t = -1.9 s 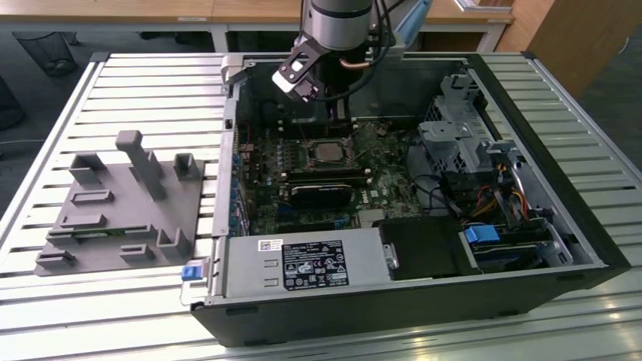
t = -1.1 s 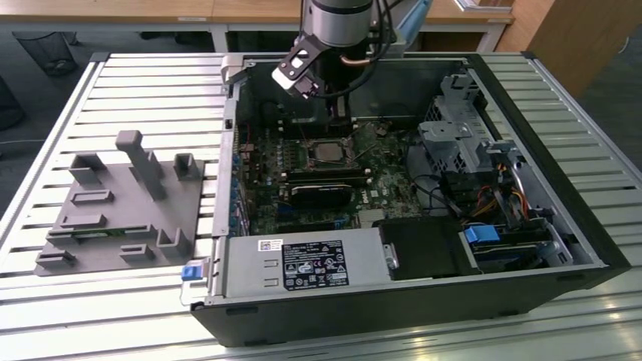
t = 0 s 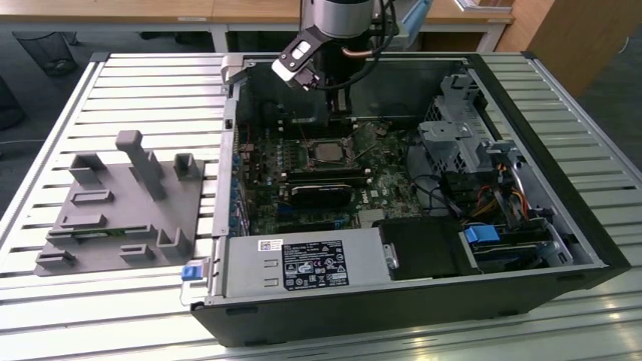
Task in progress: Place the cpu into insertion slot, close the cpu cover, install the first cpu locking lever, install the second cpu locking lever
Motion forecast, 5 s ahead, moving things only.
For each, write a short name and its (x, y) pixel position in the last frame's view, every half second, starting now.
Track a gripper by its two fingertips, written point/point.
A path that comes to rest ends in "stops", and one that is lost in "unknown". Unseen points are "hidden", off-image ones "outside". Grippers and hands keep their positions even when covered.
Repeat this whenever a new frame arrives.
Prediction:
gripper: (338, 147)/(338, 146) (338, 148)/(338, 147) (339, 152)/(338, 151) (343, 152)/(343, 151) (352, 151)/(352, 150) (353, 150)/(353, 149) (357, 149)/(356, 148) (362, 148)/(361, 147) (368, 147)/(367, 146) (372, 148)/(371, 147) (373, 148)/(373, 147)

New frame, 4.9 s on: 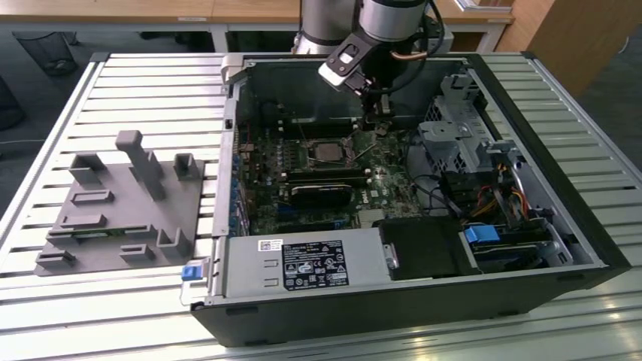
gripper: (373, 148)/(373, 147) (373, 148)/(373, 147) (376, 148)/(375, 147) (379, 148)/(379, 147) (382, 147)/(381, 146) (385, 145)/(384, 144) (387, 144)/(386, 144) (390, 144)/(390, 143) stops

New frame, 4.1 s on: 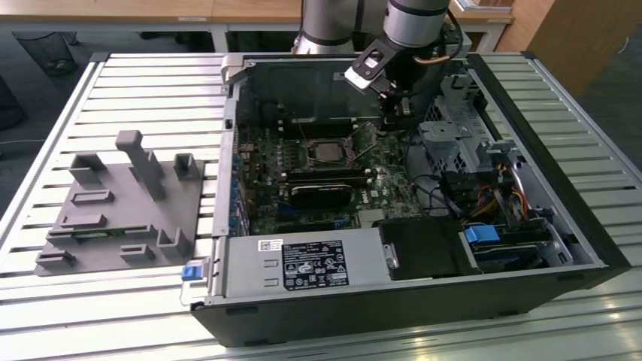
metal CPU locking lever: (364, 151) (364, 151) (363, 151) (362, 150) (360, 149) (358, 149) (356, 148) (353, 147) stops
gripper: (392, 145)/(392, 145) (392, 147)/(391, 146) (391, 148)/(390, 147) (386, 149)/(385, 148) (381, 149)/(381, 148) (375, 150)/(375, 149) (370, 151)/(370, 150) (366, 151)/(366, 150) (363, 152)/(362, 151) (360, 153)/(360, 152) (358, 156)/(358, 155)

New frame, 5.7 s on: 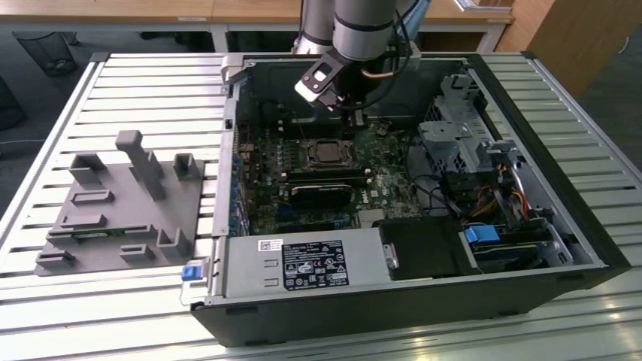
metal CPU locking lever: (346, 148) (342, 150) (340, 152) (338, 153) (336, 155) (335, 157) (333, 158) stops
gripper: (352, 157)/(352, 156) (344, 159)/(344, 158) (342, 162)/(342, 161) (339, 164)/(339, 163) (335, 166)/(334, 165) (331, 167)/(331, 166) (327, 168)/(327, 167) stops

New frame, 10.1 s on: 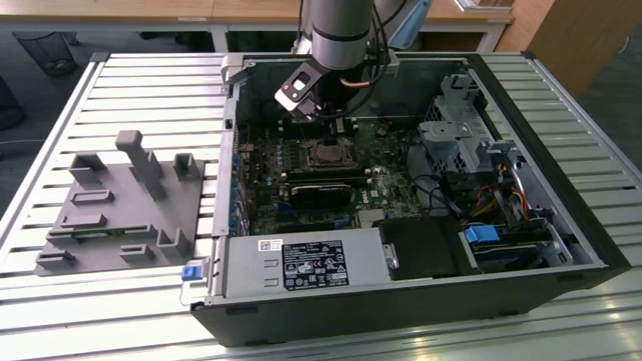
gripper: (335, 163)/(335, 162) (335, 161)/(335, 160) (336, 158)/(335, 157) (336, 153)/(336, 152) stops

